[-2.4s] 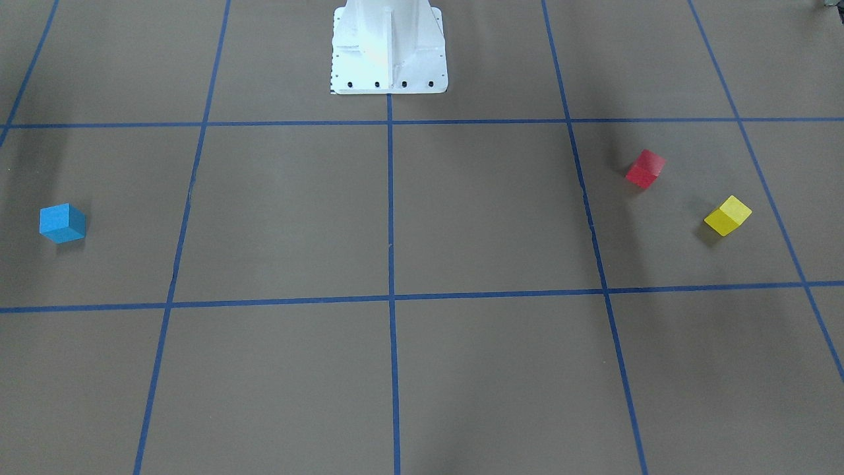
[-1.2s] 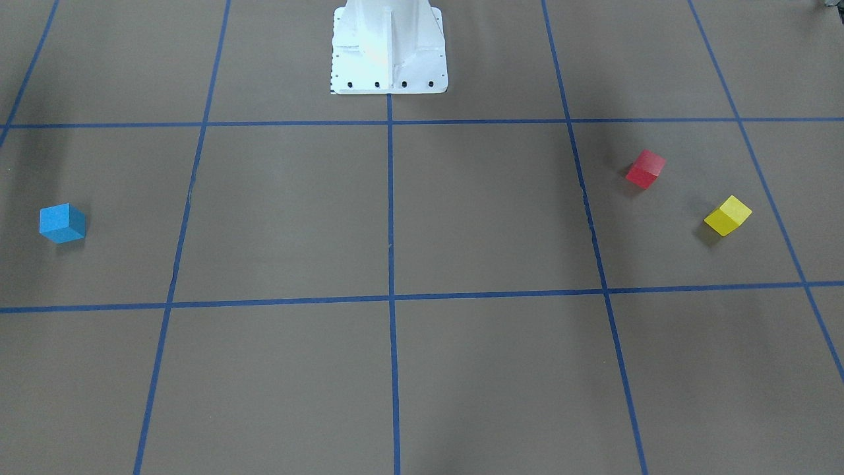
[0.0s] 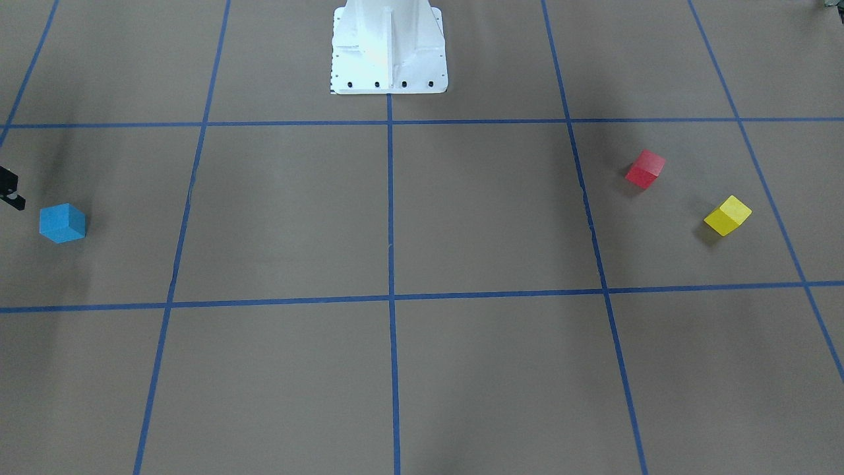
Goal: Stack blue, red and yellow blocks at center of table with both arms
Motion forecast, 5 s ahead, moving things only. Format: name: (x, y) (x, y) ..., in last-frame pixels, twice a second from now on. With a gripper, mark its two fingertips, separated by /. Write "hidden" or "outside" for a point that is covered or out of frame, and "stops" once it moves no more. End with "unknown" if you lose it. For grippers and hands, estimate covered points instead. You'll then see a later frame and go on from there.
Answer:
blue block: (62, 223) (62, 223) (62, 223) (74, 224) (108, 226) (143, 229) (274, 231) (353, 234) (371, 238) (390, 241) (390, 241)
robot's right gripper: (19, 206)/outside (66, 206)/(16, 219) (77, 210)/(28, 221) (82, 219)/(40, 228) (86, 220)/(58, 227) (160, 226)/(129, 233) (303, 218)/(272, 222) (383, 238)/(355, 238) (400, 248)/(373, 247) (408, 247)/(376, 246) (419, 245)/(371, 244)

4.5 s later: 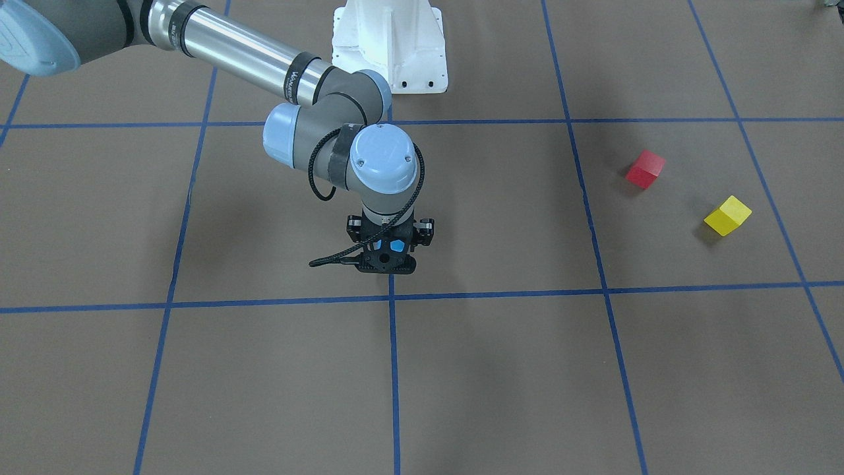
red block: (645, 169) (645, 169) (645, 169) (645, 169) (645, 169) (645, 169) (645, 169) (645, 169) (645, 169) (616, 169) (557, 169)
robot's left gripper: outside outside outside/(822, 142) (777, 135)/(733, 129) (690, 157)/(647, 141) (681, 173)/(640, 155) (671, 184)/(631, 167) (667, 184)/(627, 166) (664, 181)/(627, 165) (653, 169)/(631, 160) (611, 149)/(586, 141)
robot's right gripper: (409, 247)/(376, 246) (418, 245)/(370, 244) (338, 261)/(285, 263) (186, 281)/(126, 292) (65, 281)/outside (41, 275)/outside (42, 272)/outside (44, 271)/outside (43, 271)/outside (42, 271)/outside (1, 265)/outside

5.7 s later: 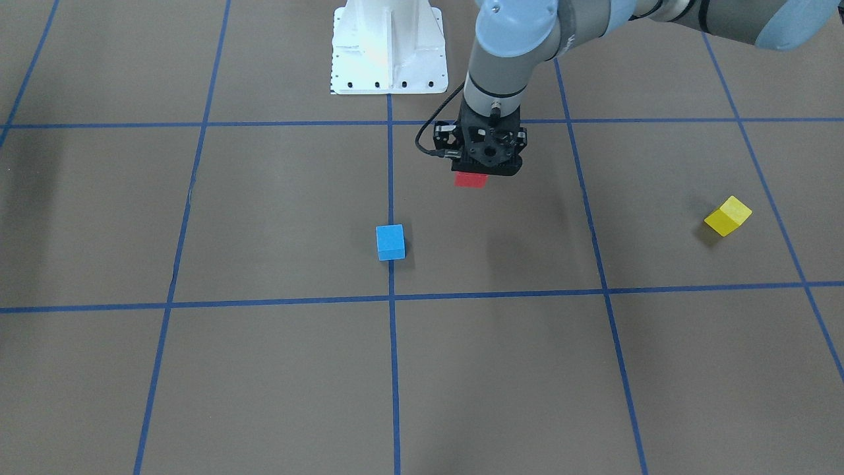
red block: (471, 169) (421, 190) (403, 203) (400, 212) (396, 222) (393, 226) stops
robot's left gripper: (484, 170)/(455, 168) (429, 200)/(400, 200) (407, 214)/(379, 216) (409, 221)/(382, 222) (408, 229)/(380, 230) (405, 228)/(377, 229) (403, 227)/(375, 228) (406, 227)/(373, 228) (413, 224)/(364, 226) (455, 220)/(399, 215) (643, 198)/(587, 192)

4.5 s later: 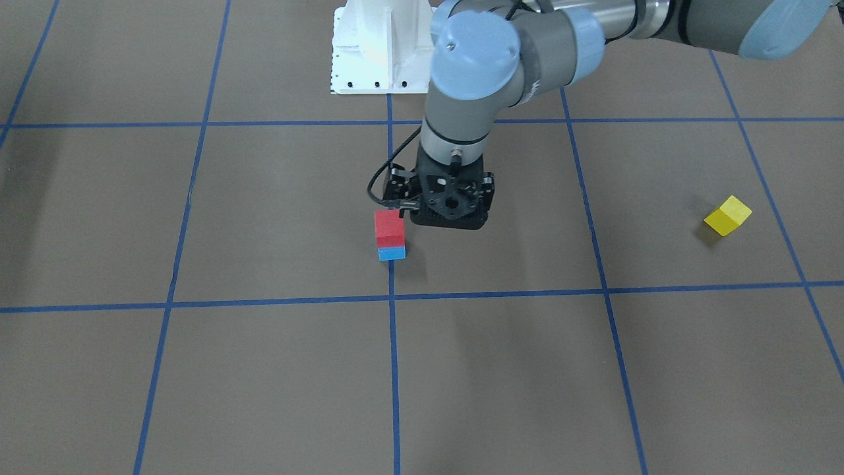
yellow block: (728, 215) (728, 215) (728, 215) (728, 215) (728, 215) (728, 215) (728, 216) (729, 218) (729, 218) (729, 218) (688, 207)
robot's left gripper: (462, 219)/(406, 214) (652, 198)/(595, 192) (767, 216)/(712, 199) (763, 217)/(716, 193) (764, 215)/(719, 191) (766, 222)/(723, 199) (764, 228)/(721, 206) (763, 231)/(720, 210) (753, 230)/(711, 208) (747, 229)/(709, 209) (740, 224)/(715, 211)

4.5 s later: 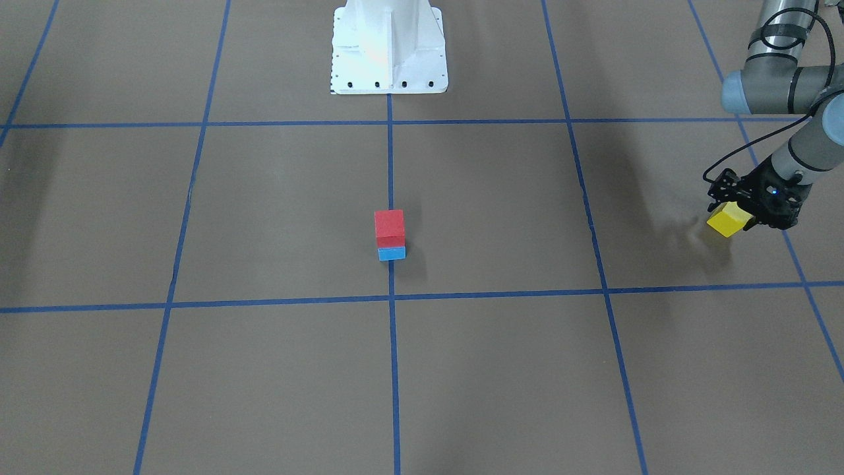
yellow block: (729, 218) (686, 206) (642, 195) (592, 184) (464, 176) (393, 173) (375, 185) (378, 196) (382, 205) (386, 210) (389, 215)
robot's left gripper: (747, 229)/(710, 209) (740, 223)/(716, 210) (724, 208)/(698, 198) (604, 189)/(575, 182) (474, 179)/(443, 174) (395, 185)/(364, 185) (393, 199)/(363, 199) (397, 207)/(367, 207) (400, 212)/(370, 212) (400, 222)/(370, 223) (404, 224)/(374, 225)

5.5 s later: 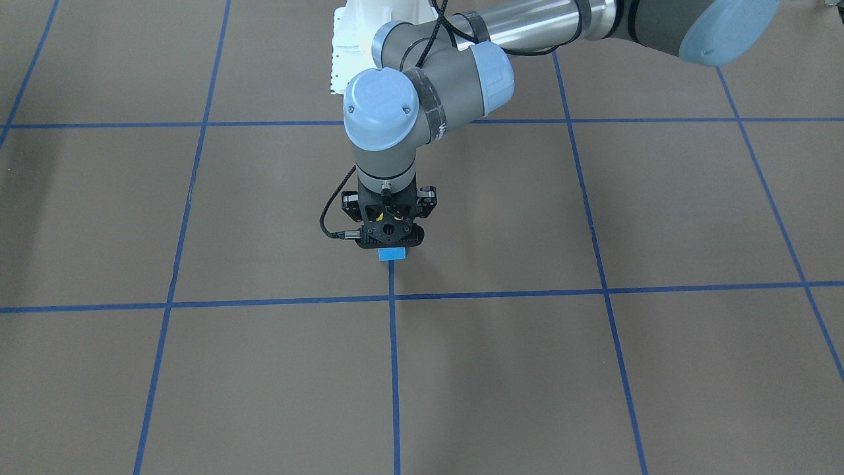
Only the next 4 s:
robot's left gripper: (406, 224)/(376, 225) (407, 222)/(377, 223) (412, 214)/(360, 215) (474, 191)/(419, 188) (716, 197)/(656, 195) outside/(839, 198) outside outside outside

